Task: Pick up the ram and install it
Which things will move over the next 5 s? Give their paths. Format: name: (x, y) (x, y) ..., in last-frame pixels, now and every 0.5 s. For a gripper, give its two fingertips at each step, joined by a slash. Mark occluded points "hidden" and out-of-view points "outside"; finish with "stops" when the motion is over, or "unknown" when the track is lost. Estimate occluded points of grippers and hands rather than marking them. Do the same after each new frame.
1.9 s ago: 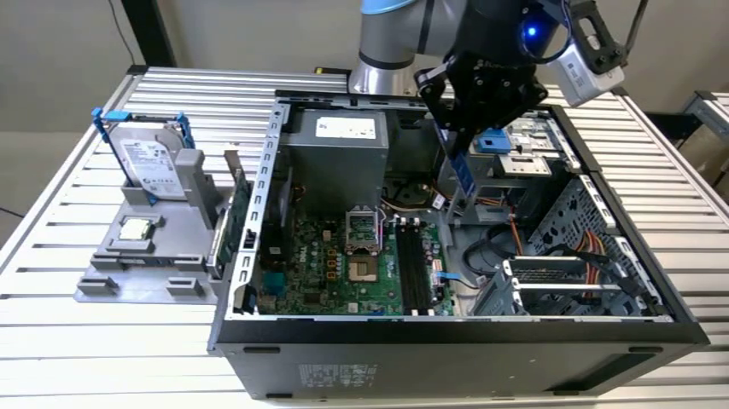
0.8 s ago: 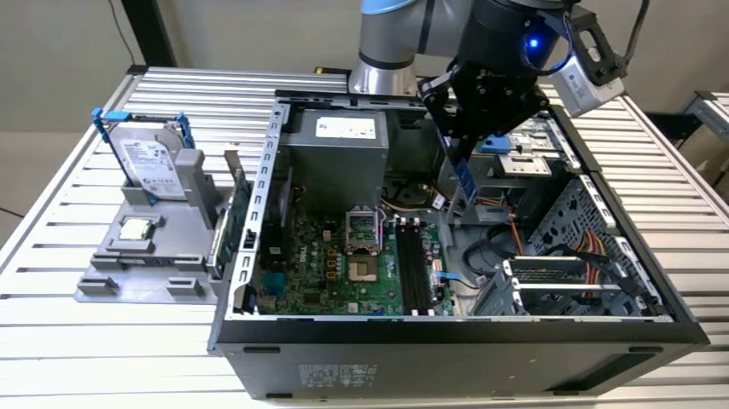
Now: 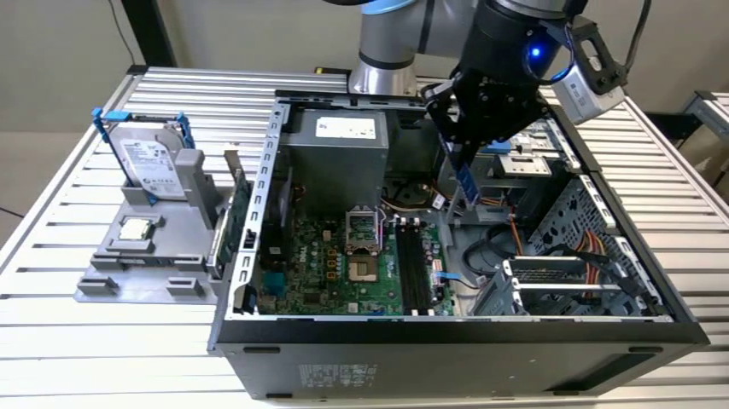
gripper: (459, 164)/(459, 164) (460, 167)/(460, 167) (460, 168)/(460, 168) (460, 170)/(460, 170) (460, 171)/(460, 171) (459, 173)/(459, 173) (459, 174)/(459, 174) (458, 176)/(458, 176) (458, 177)/(458, 177) stops

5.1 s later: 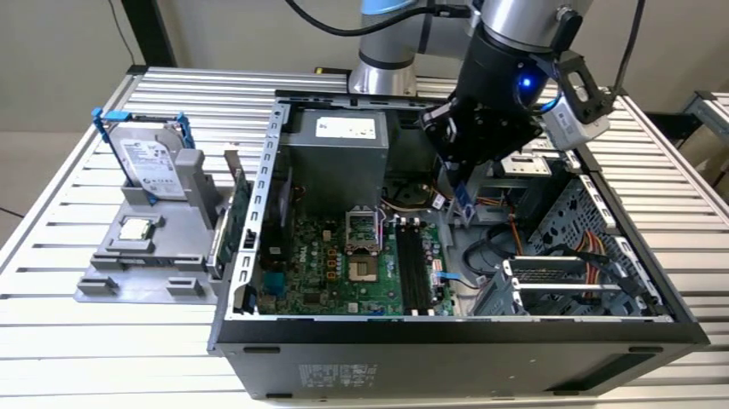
RAM stick: (456, 187) (455, 189) (455, 191) (454, 192) (453, 195) (453, 196) (453, 197) (452, 198) stops
gripper: (456, 182)/(456, 182) (456, 184)/(456, 184) (455, 186)/(455, 186) (455, 188)/(455, 188) (454, 190)/(454, 190) (454, 191)/(454, 191) stops

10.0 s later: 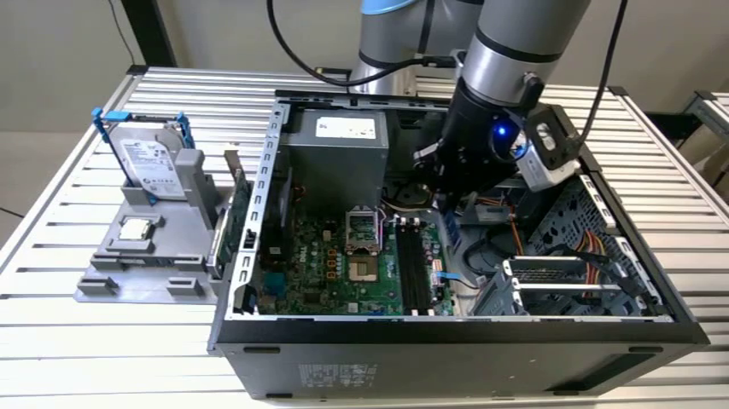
RAM stick: (445, 215) (445, 217) (443, 218) (442, 222) (440, 226) (439, 230) (438, 234) (437, 238) (436, 242) stops
gripper: (446, 209)/(446, 209) (445, 212)/(445, 212) (444, 213)/(444, 213) (443, 216)/(443, 216) (443, 219)/(443, 219) (443, 223)/(443, 223) (443, 229)/(443, 229) (440, 234)/(440, 234) (436, 238)/(436, 238) stops

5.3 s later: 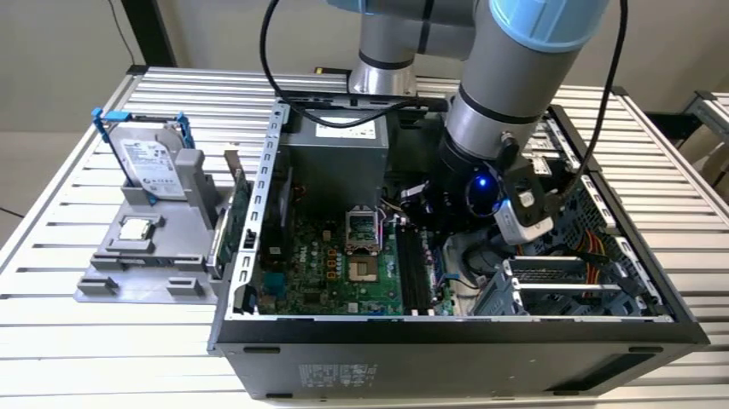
RAM stick: (433, 249) (433, 253) (432, 256) (432, 258) (431, 260) (430, 261) stops
gripper: (435, 245)/(435, 245) (434, 249)/(434, 249) (434, 251)/(434, 251) (433, 253)/(433, 253) (432, 255)/(432, 255) (430, 257)/(430, 257) stops

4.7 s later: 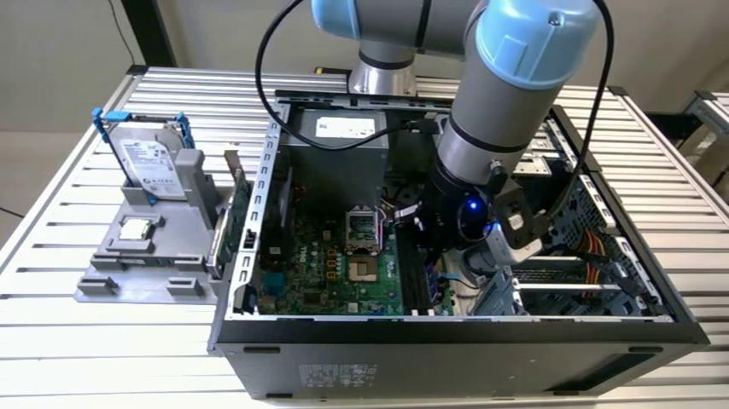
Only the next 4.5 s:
gripper: (428, 260)/(428, 260) (428, 261)/(428, 261) (428, 261)/(428, 261) (427, 261)/(427, 261) (427, 261)/(427, 261) (427, 261)/(427, 261) (426, 262)/(426, 262) (426, 263)/(426, 263) (426, 263)/(426, 263) (459, 259)/(397, 257)

